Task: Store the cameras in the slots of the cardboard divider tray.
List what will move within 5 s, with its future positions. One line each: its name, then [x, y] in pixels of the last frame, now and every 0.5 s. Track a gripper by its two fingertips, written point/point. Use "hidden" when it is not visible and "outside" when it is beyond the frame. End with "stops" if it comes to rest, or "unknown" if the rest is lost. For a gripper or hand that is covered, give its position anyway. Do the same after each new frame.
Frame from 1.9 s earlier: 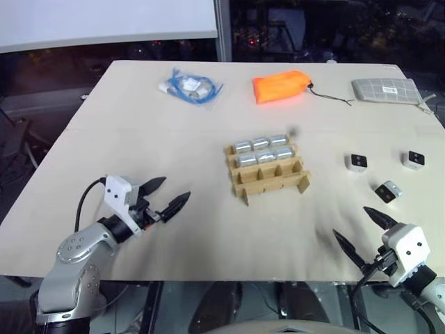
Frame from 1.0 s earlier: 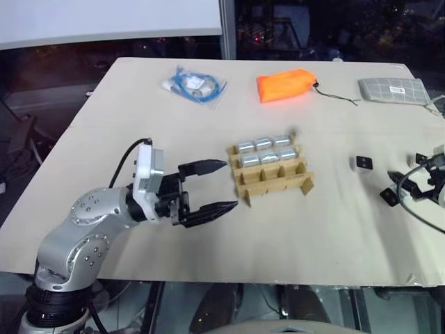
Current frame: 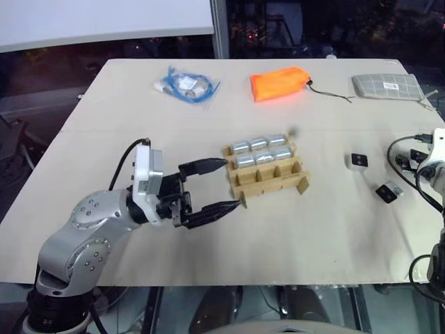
small silver and black camera: [415, 159] [412, 148] [287, 150] [278, 148] [262, 146] [254, 164] [254, 173] [254, 175] stops
small silver and black camera: [389, 191] [389, 192] hidden hidden hidden hidden hidden [394, 193] [394, 193] [394, 193] [340, 156]
left gripper: [227, 161]/[241, 202] [221, 149]/[237, 183] [260, 138]/[274, 141] [271, 142]/[279, 144] [258, 144]/[264, 145] [252, 157]/[257, 166] [253, 156]/[261, 176] [246, 161]/[252, 189] [237, 178]/[242, 211] [233, 183]/[237, 221] [230, 184]/[234, 222]
right gripper: [423, 154]/[397, 158] [419, 142]/[401, 148] [291, 137]/[280, 164] [288, 135]/[273, 164] [308, 139]/[284, 176] [337, 164]/[311, 198] [350, 172]/[322, 204] [402, 174]/[369, 191] [412, 177]/[381, 192] [405, 185]/[384, 193] [346, 148]/[328, 156]

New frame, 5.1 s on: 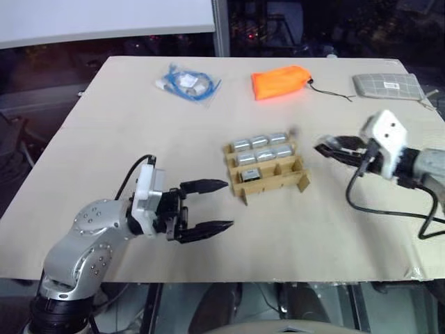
small silver and black camera: [327, 146] [278, 163] [273, 168] [273, 174] [274, 174] [272, 173] stops
left gripper: [229, 184]/[234, 222] [211, 188]/[222, 224] [204, 191]/[220, 225] [205, 186]/[221, 221] [216, 181]/[229, 216] [217, 181]/[229, 216] [217, 180]/[230, 216] [220, 175]/[233, 212] [220, 173]/[233, 210] stops
right gripper: [332, 138]/[314, 147] [278, 155]/[273, 170] [272, 159]/[269, 175] [274, 153]/[277, 180] [297, 146]/[292, 176] [285, 148]/[283, 178] [308, 148]/[301, 170] [366, 155]/[345, 160] [369, 161]/[351, 169] [366, 156]/[348, 161] [367, 156]/[349, 161]

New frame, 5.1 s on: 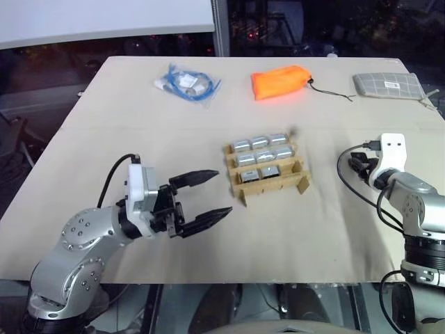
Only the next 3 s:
small silver and black camera: [359, 160] [314, 138] [291, 147] [284, 144] [287, 154] [289, 163] [289, 166]
left gripper: [220, 172]/[232, 207] [247, 145]/[265, 158] [267, 143]/[279, 147] [278, 140]/[286, 141] [282, 148]/[289, 154] [284, 146]/[292, 159] [281, 106]/[294, 133]
right gripper: [367, 156]/[349, 161] [321, 126]/[307, 150] [295, 134]/[282, 159] [287, 130]/[268, 168] [328, 151]/[303, 182] [361, 168]/[330, 193] [359, 167]/[326, 193]

